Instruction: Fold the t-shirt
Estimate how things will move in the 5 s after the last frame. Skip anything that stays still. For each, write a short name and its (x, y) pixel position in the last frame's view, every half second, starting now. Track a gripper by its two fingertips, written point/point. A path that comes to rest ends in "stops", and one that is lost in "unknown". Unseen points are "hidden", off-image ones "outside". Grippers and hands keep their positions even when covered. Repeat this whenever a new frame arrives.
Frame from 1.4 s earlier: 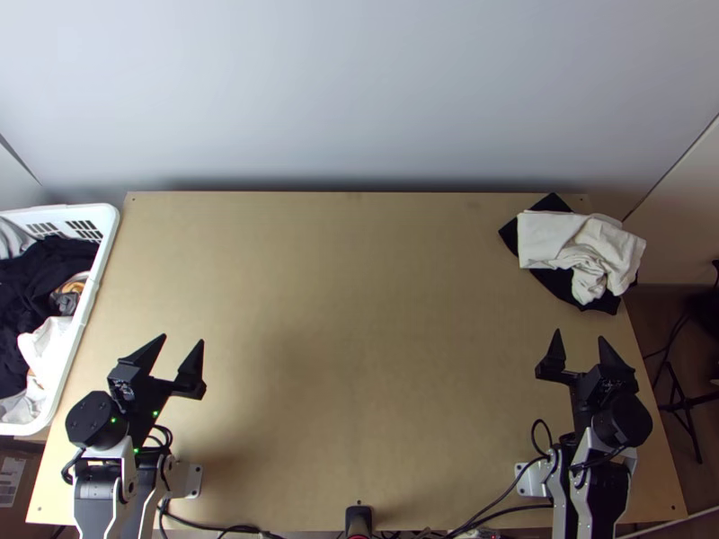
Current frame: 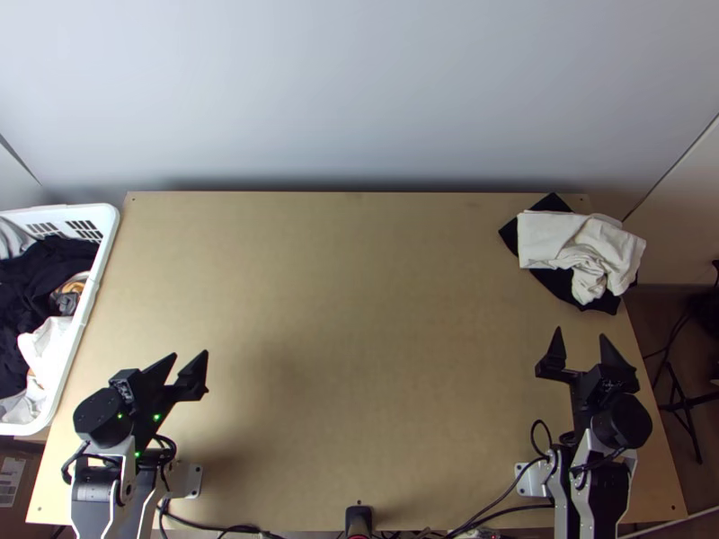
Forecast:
white t-shirt with orange print: (52, 341) (52, 341) (52, 341) (52, 341) (52, 341) (52, 341) (52, 341) (52, 341) (52, 341) (48, 339) (50, 306)
robot's left gripper: (177, 355)/(210, 353) (159, 337)/(196, 338) (126, 304)/(168, 296) (55, 257)/(100, 239) (7, 283)/(45, 258) (9, 326)/(43, 306) (7, 342)/(39, 323) (14, 344)/(36, 331) (25, 335)/(25, 335) (16, 324)/(16, 324) outside
robot's right gripper: (554, 327)/(600, 334) (577, 311)/(631, 319) (586, 286)/(640, 297) (570, 263)/(621, 271) (564, 270)/(614, 277) (560, 275)/(610, 280) (560, 280)/(610, 285) (563, 283)/(613, 289) (564, 284)/(614, 291) (562, 287)/(612, 293) (566, 282)/(616, 288)

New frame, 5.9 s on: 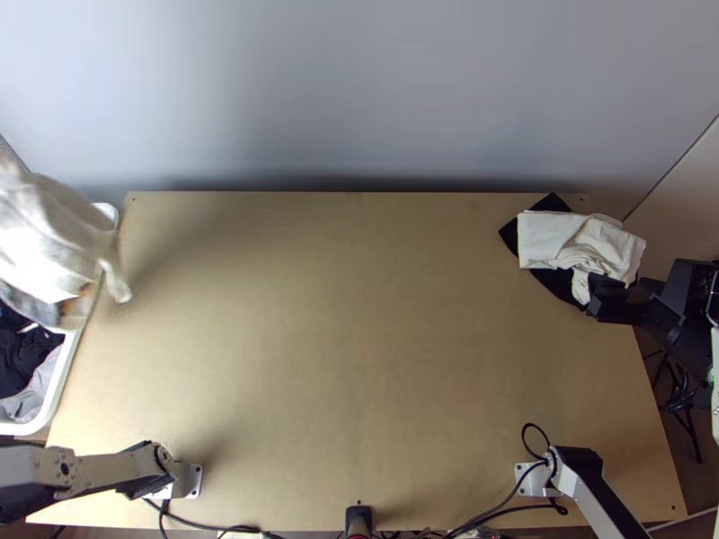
white t-shirt with orange print: (52, 247) (207, 219) (317, 268) (343, 316) (341, 325) (344, 331) (344, 331) (344, 331) (344, 331) (344, 329) (346, 323)
robot's left gripper: outside outside (333, 177)/(333, 177) (409, 350)/(409, 350) (396, 409)/(402, 425) (296, 299)/(328, 334) (204, 270)/(244, 283) (173, 284)/(215, 290) (165, 293)/(208, 297) (166, 299)/(208, 303) (181, 299)/(222, 307)
robot's right gripper: (584, 273)/(639, 279) (592, 273)/(648, 281) (598, 275)/(654, 284) (598, 278)/(654, 287) (587, 285)/(641, 292) (523, 296)/(569, 289) (436, 294)/(472, 278) (387, 289)/(417, 271) (360, 300)/(385, 279) (366, 282)/(368, 280) (373, 244)/(373, 244)

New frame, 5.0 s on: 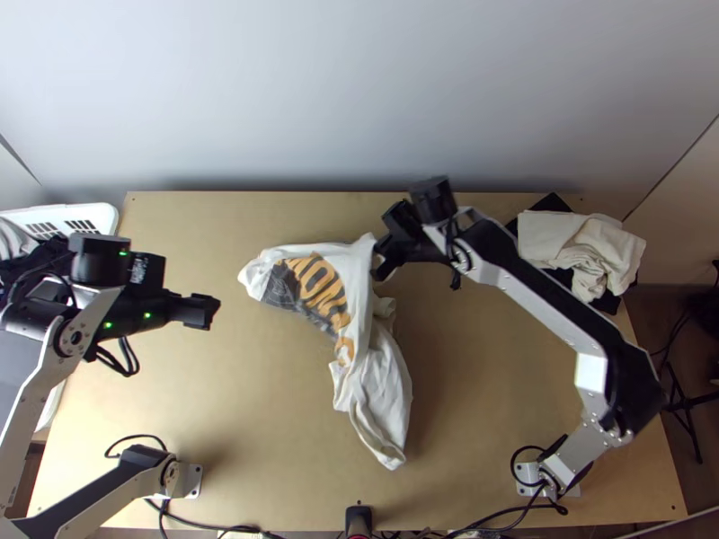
white t-shirt with orange print: (346, 323) (372, 305) (394, 289) (404, 285) (409, 284) (413, 285) (415, 285) (415, 286) (385, 258) (351, 202) (335, 234)
robot's left gripper: (181, 299)/(222, 307) (216, 308)/(254, 323) (251, 321)/(285, 343) (284, 320)/(314, 345) (321, 317)/(348, 342) (338, 318)/(365, 339) (344, 314)/(359, 325) (346, 316)/(346, 316) (295, 254)/(295, 254) (213, 160)/(213, 160) (182, 170)/(182, 170)
robot's right gripper: (373, 244)/(373, 244) (395, 203)/(395, 202) (418, 154)/(418, 153) (440, 144)/(440, 144) (454, 152)/(454, 151) (464, 157)/(464, 157) (470, 161)/(470, 161) (478, 161)/(478, 160) (503, 142)/(503, 142) (549, 123)/(550, 122) (559, 161)/(559, 160)

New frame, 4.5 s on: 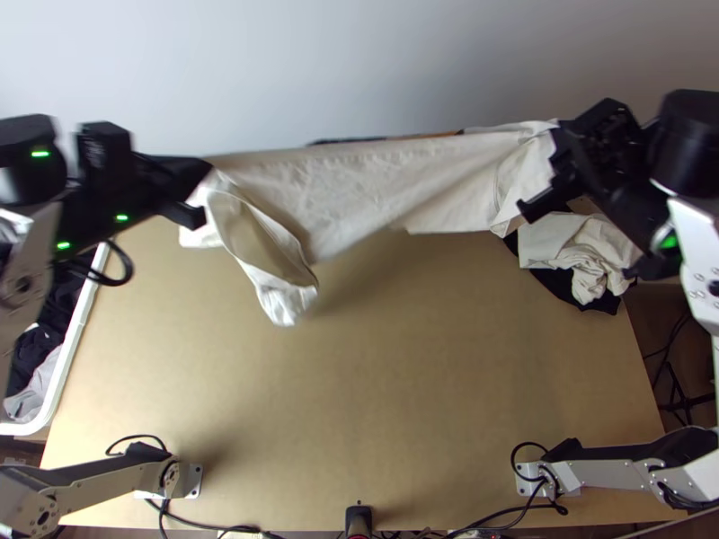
white t-shirt with orange print: (351, 202) (335, 234) (344, 304) (350, 359) (347, 355) (346, 351) (346, 350) (351, 333) (358, 303) (370, 250) (370, 236)
robot's left gripper: (213, 160)/(213, 160) (182, 170)/(182, 170) (233, 306)/(233, 306) (264, 316)/(264, 316) (278, 316)/(278, 316) (264, 282)/(287, 296) (267, 291)/(284, 299) (284, 292)/(284, 292) (259, 217)/(259, 217) (200, 135)/(200, 135) (94, 63)/(94, 63)
robot's right gripper: (549, 123)/(550, 122) (559, 161)/(559, 160) (529, 276)/(530, 275) (487, 300)/(488, 299) (479, 283)/(480, 283) (484, 278)/(484, 278) (485, 279)/(485, 279) (487, 278)/(487, 277) (519, 237)/(520, 237) (575, 176)/(575, 175) (657, 115)/(658, 114)

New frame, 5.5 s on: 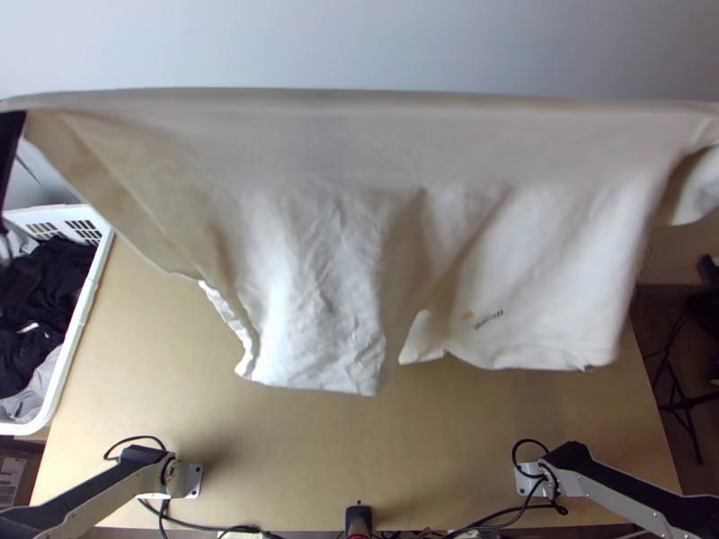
white t-shirt with orange print: (370, 221) (382, 301) (370, 329) (368, 337) (366, 325) (363, 313) (364, 305) stops
robot's left gripper: outside outside (69, 262)/(69, 262) (181, 259)/(181, 259) (214, 225)/(214, 225) (229, 208)/(229, 208) (243, 201)/(243, 201) (249, 204)/(249, 204) (232, 202)/(255, 202) (202, 255)/(229, 262) (206, 339)/(229, 355)
robot's right gripper: outside outside (639, 238)/(639, 237) (529, 237)/(530, 237) (490, 211)/(490, 211) (474, 193)/(474, 193) (458, 187)/(458, 186) (446, 187)/(446, 187) (430, 184)/(461, 171) (446, 190)/(484, 175) (464, 259)/(504, 239)

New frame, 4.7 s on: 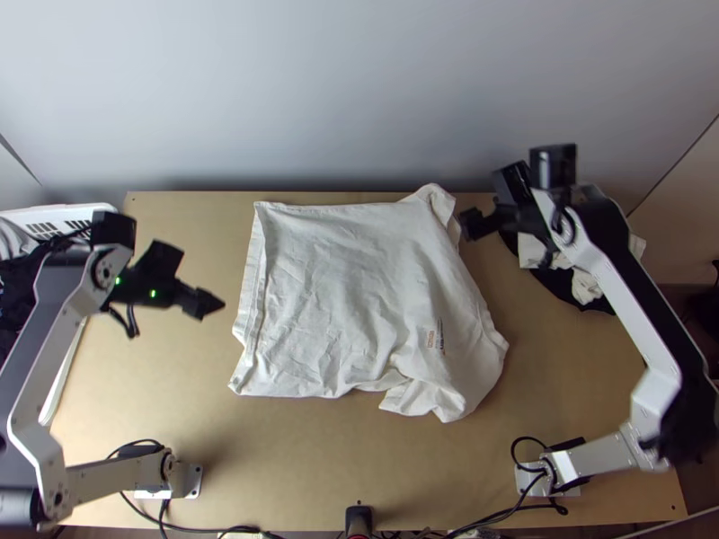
white t-shirt with orange print: (363, 304) (363, 304) (363, 304) (363, 304) (364, 302) (362, 298) (359, 292) (356, 283) stops
robot's left gripper: (198, 296)/(225, 307) (213, 357)/(235, 375) (225, 376)/(242, 390) (238, 388)/(238, 388) (228, 340)/(228, 340) (215, 321)/(215, 321) (207, 320)/(207, 320) (207, 319)/(207, 319) (212, 321)/(212, 321) (215, 323)/(215, 323) (216, 329)/(216, 329)
robot's right gripper: (455, 215)/(494, 198) (469, 285)/(507, 263) (472, 308)/(511, 284) (463, 321)/(499, 295) (453, 399)/(477, 363) (458, 415)/(468, 396) (453, 344)/(454, 344) (442, 283)/(442, 283) (429, 277)/(451, 263) (422, 294)/(449, 269) (405, 349)/(424, 317)

